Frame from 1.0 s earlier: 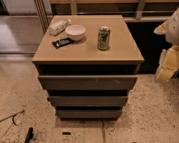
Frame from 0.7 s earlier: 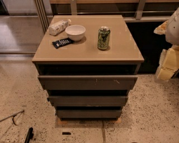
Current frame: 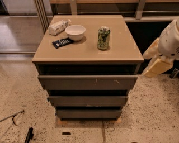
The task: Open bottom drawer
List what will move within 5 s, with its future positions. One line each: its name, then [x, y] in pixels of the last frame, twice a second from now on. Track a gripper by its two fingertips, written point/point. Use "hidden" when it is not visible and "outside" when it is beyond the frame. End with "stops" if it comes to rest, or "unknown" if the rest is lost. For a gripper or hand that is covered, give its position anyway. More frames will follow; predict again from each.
robot gripper: [143, 56]/[143, 74] [130, 80]/[130, 87] [126, 89]/[126, 91] [122, 96]/[122, 99] [117, 108]/[117, 110] [117, 110]/[117, 112] [116, 117]/[117, 119] [115, 120]/[116, 122] [114, 122]/[115, 124] [113, 124]/[114, 126] [110, 124]/[111, 127]

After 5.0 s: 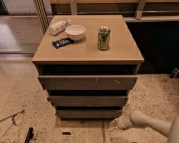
robot gripper: [110, 124]/[111, 127] [111, 116]/[111, 129] [111, 107]/[110, 131] [109, 107]/[109, 130] [108, 107]/[108, 129] [107, 107]/[107, 129] [107, 107]/[107, 128] [108, 108]/[107, 128] [108, 108]/[107, 128] [109, 110]/[108, 130] [109, 111]/[109, 132]

